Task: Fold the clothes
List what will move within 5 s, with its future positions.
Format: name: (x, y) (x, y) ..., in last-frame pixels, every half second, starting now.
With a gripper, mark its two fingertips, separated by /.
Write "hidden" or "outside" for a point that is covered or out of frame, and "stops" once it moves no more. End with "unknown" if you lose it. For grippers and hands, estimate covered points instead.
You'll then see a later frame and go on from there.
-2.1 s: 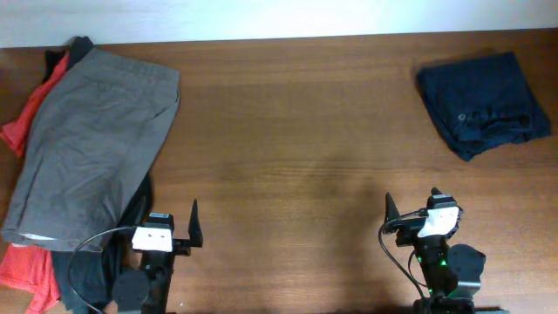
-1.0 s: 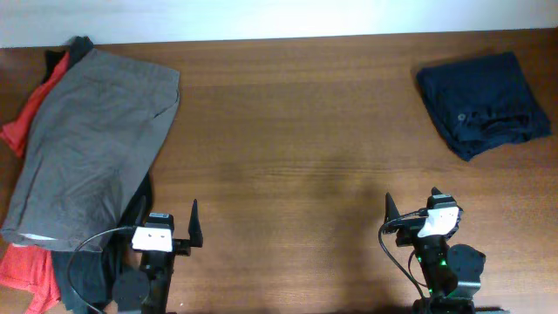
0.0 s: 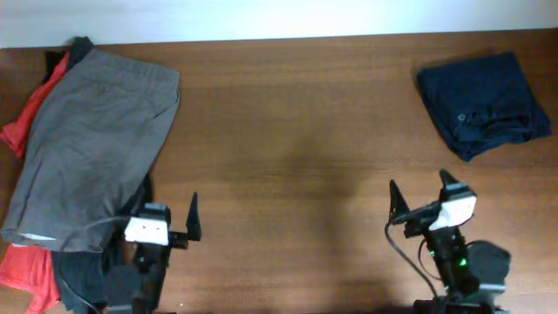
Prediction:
gray shorts: (92, 150) (92, 150) (92, 150) (91, 149) (88, 148) (86, 147) (164, 122) (291, 100) (342, 111) (301, 148) (297, 151)
robot's left gripper: (143, 185)/(194, 192) (137, 115)/(187, 122) (148, 77)/(190, 84) (136, 109)/(167, 110) (150, 122)/(156, 122) (136, 76)/(136, 76) outside outside (349, 26)/(349, 26) (326, 49)/(326, 49) (231, 69)/(270, 82)
robot's right gripper: (393, 179)/(440, 169) (400, 128)/(447, 120) (382, 111)/(420, 109) (379, 120)/(415, 119) (378, 122)/(415, 122) (378, 122)/(415, 121) (385, 119)/(421, 120) (424, 114)/(455, 125) (422, 117)/(453, 128) stops

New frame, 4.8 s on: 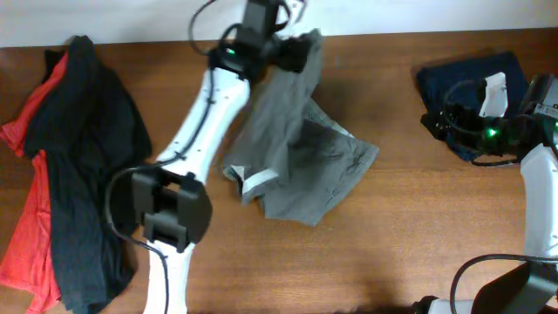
gray shorts: (296, 150) (297, 151) (298, 153) (299, 152) (272, 120) (257, 120) (255, 120) (251, 120) (250, 121) (257, 136) (257, 136)
robot's left gripper: (271, 32)/(308, 49) (232, 100)/(268, 118) (267, 121)/(295, 140) (264, 136)/(264, 136) (181, 54)/(181, 54) (155, 65)/(196, 67) (197, 19)/(239, 28) (217, 23)/(257, 34) (218, 22)/(256, 33) (270, 37)/(302, 54) (303, 57)/(331, 77)
robot's right gripper: (422, 119)/(453, 130) (423, 119)/(454, 130) (424, 119)/(455, 130) (424, 119)/(456, 130) (424, 119)/(456, 130) (416, 118)/(449, 126) (345, 149)/(369, 151) (327, 159)/(349, 157) (340, 167)/(340, 167) (337, 184)/(338, 184) (334, 178)/(334, 178)

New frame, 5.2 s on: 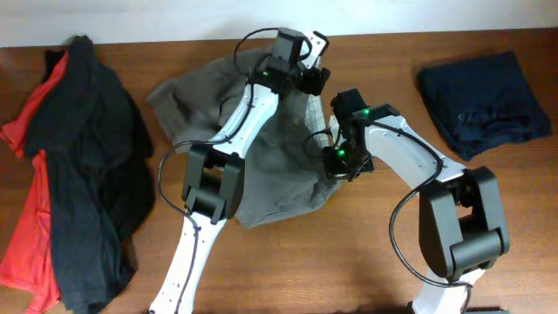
gray shorts: (257, 136) (255, 131) (279, 104) (304, 75) (306, 120) (300, 178) (291, 162) stops
robot's left gripper: (302, 58)/(327, 74) (299, 54)/(299, 54) outside outside (157, 15)/(157, 15) (167, 71)/(167, 71) (193, 62)/(193, 62) (190, 61)/(227, 66) (204, 79)/(243, 86) (201, 83)/(240, 86) (204, 73)/(242, 79)
robot's right gripper: (333, 177)/(333, 177) (335, 172)/(335, 172) (339, 155)/(339, 155) (389, 90)/(390, 90) (464, 119)/(464, 119) (450, 125)/(451, 125) (377, 80)/(378, 80) (343, 63)/(379, 57) (353, 103)/(385, 99) (348, 127)/(348, 127) (345, 150)/(345, 150)

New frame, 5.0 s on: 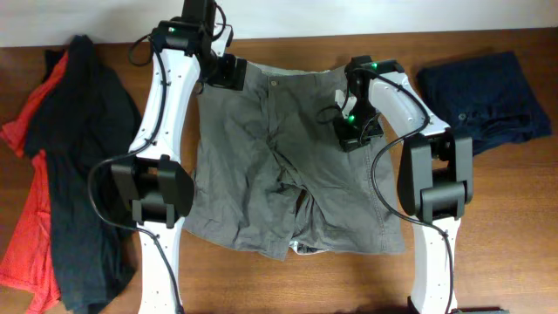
gray shorts: (294, 163) (297, 157) (300, 152) (303, 147) (306, 143) (305, 141) (275, 142) (273, 141) (272, 134) (278, 132) (285, 131)
robot's left gripper: (204, 75)/(242, 80) (205, 62)/(243, 70) (206, 60)/(243, 69) (214, 62)/(247, 76) (204, 73)/(220, 78) (214, 89)/(214, 89) (140, 112)/(168, 93) (147, 72)/(184, 65) (164, 55)/(202, 65) (165, 48)/(203, 60) (176, 76)/(209, 90)
robot's right gripper: (345, 150)/(345, 150) (348, 144)/(349, 144) (360, 93)/(360, 93) (356, 88)/(385, 80) (350, 90)/(378, 82) (332, 99)/(358, 92) (332, 112)/(356, 109) (334, 166)/(348, 164) (340, 142)/(349, 141) (359, 104)/(381, 104) (349, 96)/(386, 94)

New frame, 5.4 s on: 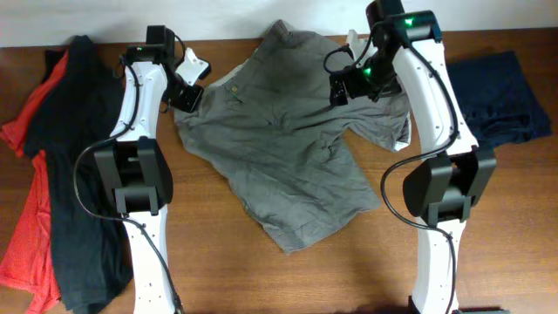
gray shorts: (292, 131) (262, 133) (254, 133) (254, 133) (255, 134) (257, 135) (287, 128) (294, 126) stops
robot's left gripper: (194, 105)/(194, 105) (146, 121)/(146, 121) (139, 105)/(173, 92) (145, 66)/(186, 70) (165, 62)/(204, 74) (166, 62)/(204, 74) (167, 62)/(205, 74) (157, 70)/(197, 83) (116, 64)/(169, 69) (130, 106)/(180, 109) (158, 132)/(197, 140)
robot's right gripper: (331, 102)/(367, 96) (331, 102)/(367, 96) (340, 120)/(369, 118) (356, 118)/(395, 115) (335, 180)/(362, 178) (339, 188)/(339, 188) (391, 136)/(391, 136) (392, 104)/(426, 107) (404, 125)/(449, 128) (349, 171)/(395, 167) (338, 214)/(368, 216)

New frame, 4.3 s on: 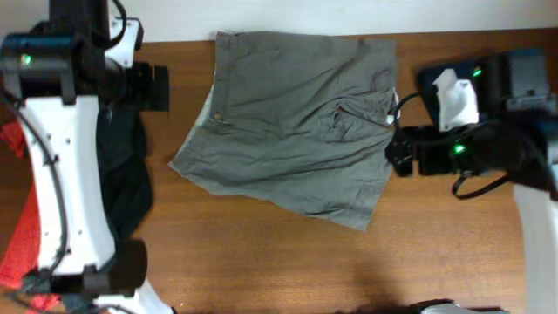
gray shorts: (294, 126) (294, 126) (295, 127) (296, 127) (297, 131) (298, 137) (297, 141) (289, 134) (281, 127) stops
robot's left gripper: (117, 93)/(172, 95) (151, 122)/(193, 129) (164, 138)/(201, 148) (168, 150)/(203, 161) (193, 173)/(200, 174) (190, 166)/(190, 166) (162, 161)/(162, 161) (164, 136)/(164, 136) (165, 79)/(165, 79) (157, 77)/(177, 74) (151, 105)/(190, 102)
robot's right gripper: (383, 155)/(433, 152) (336, 203)/(372, 202) (340, 222)/(368, 226) (342, 225)/(368, 229) (351, 220)/(360, 222) (398, 216)/(398, 216) (411, 220)/(412, 220) (395, 132)/(396, 132) (384, 92)/(384, 92) (368, 87)/(384, 88) (357, 104)/(394, 105)

